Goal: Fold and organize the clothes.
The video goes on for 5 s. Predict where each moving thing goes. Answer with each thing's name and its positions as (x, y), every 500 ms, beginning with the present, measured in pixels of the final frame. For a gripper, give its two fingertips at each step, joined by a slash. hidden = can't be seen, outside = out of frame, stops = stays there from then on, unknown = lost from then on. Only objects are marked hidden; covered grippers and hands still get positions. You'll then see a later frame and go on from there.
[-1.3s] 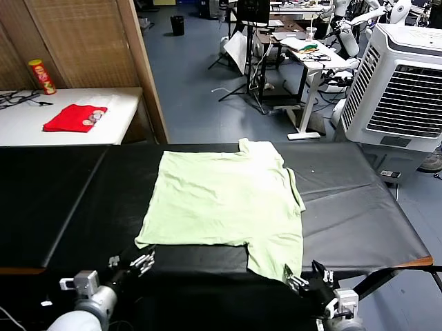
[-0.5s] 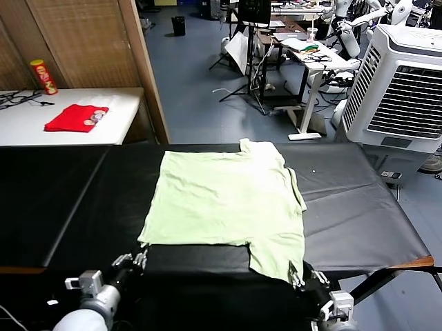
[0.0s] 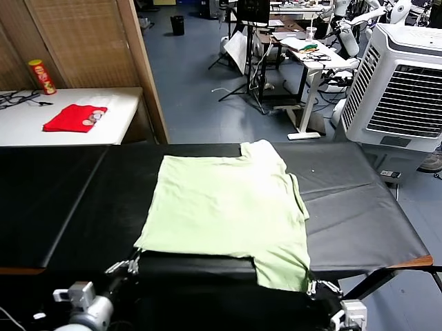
light green shirt: (233, 210) (231, 203) (229, 196) (228, 191) (228, 191) (228, 192) (225, 205) (223, 214) (221, 222) (220, 227) (220, 227)
robot's left gripper: (140, 252)/(142, 252) (142, 220)/(144, 219) (143, 202)/(146, 202) (140, 205)/(152, 205) (137, 220)/(161, 220) (149, 225)/(152, 225) (140, 238)/(142, 238) (130, 267)/(132, 267) (115, 271)/(138, 273) (117, 215)/(145, 215) (140, 190)/(163, 188)
robot's right gripper: (306, 257)/(303, 257) (300, 209)/(298, 209) (288, 192)/(286, 192) (301, 202)/(277, 207) (301, 221)/(281, 225) (293, 228)/(291, 228) (301, 248)/(299, 248) (302, 260)/(299, 260) (313, 248)/(285, 254) (311, 183)/(285, 187) (286, 165)/(264, 168)

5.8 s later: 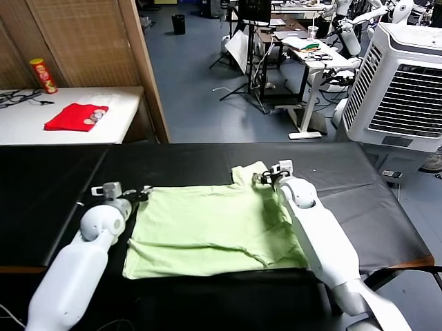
light green shirt: (220, 227) (218, 225) (219, 215) (220, 218) (220, 225) (220, 230) stops
robot's left gripper: (143, 190)/(155, 189) (154, 185)/(156, 184) (151, 170)/(152, 169) (143, 185)/(145, 185) (140, 206)/(143, 206) (137, 223)/(139, 224) (124, 224)/(146, 224) (133, 211)/(156, 208) (145, 210)/(148, 210) (141, 209)/(147, 208) (126, 225)/(150, 222)
robot's right gripper: (268, 170)/(256, 172) (268, 163)/(266, 163) (277, 163)/(276, 163) (289, 181)/(287, 181) (292, 200)/(290, 200) (289, 212)/(287, 212) (305, 195)/(281, 200) (292, 189)/(271, 192) (283, 191)/(280, 192) (289, 195)/(279, 196) (302, 195)/(276, 198)

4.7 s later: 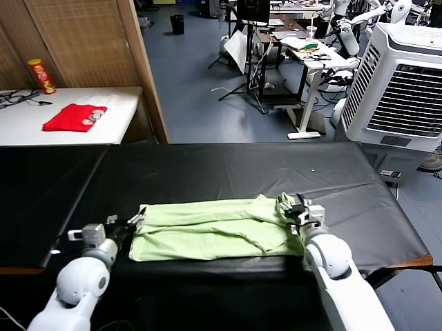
light green shirt: (219, 229) (219, 229) (196, 228) (186, 227) (194, 226) (202, 226) stops
robot's left gripper: (129, 210)/(147, 209) (133, 233)/(156, 229) (144, 230)/(146, 230) (95, 210)/(98, 211) (170, 211)/(173, 211) (218, 207)/(221, 207) (218, 212)/(237, 211) (167, 214)/(191, 212) (157, 223)/(180, 218) (167, 227)/(184, 219) (170, 221)/(172, 220)
robot's right gripper: (300, 193)/(279, 196) (301, 195)/(275, 198) (300, 194)/(274, 198) (300, 197)/(274, 200) (310, 203)/(283, 206) (313, 205)/(287, 208) (290, 200)/(265, 206) (246, 199)/(223, 210) (271, 195)/(247, 205) (270, 196)/(244, 206) (271, 199)/(245, 209)

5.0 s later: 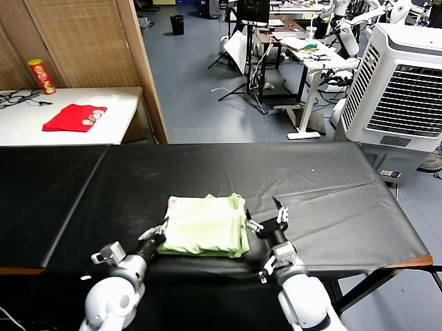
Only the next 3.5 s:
light green shirt: (204, 226) (147, 223) (121, 214) (125, 215) (145, 222) (148, 222) (166, 224) (186, 226)
robot's left gripper: (170, 221)/(172, 220) (120, 212)/(122, 212) (57, 176)/(60, 176) (156, 203)/(159, 203) (177, 214)/(203, 221) (151, 218)/(179, 222) (145, 216)/(173, 219) (150, 219)/(176, 223)
robot's right gripper: (271, 199)/(245, 209) (277, 200)/(251, 209) (275, 201)/(249, 209) (280, 207)/(254, 216) (239, 221)/(215, 229) (191, 229)/(172, 235) (212, 225)/(210, 226) (270, 221)/(245, 232)

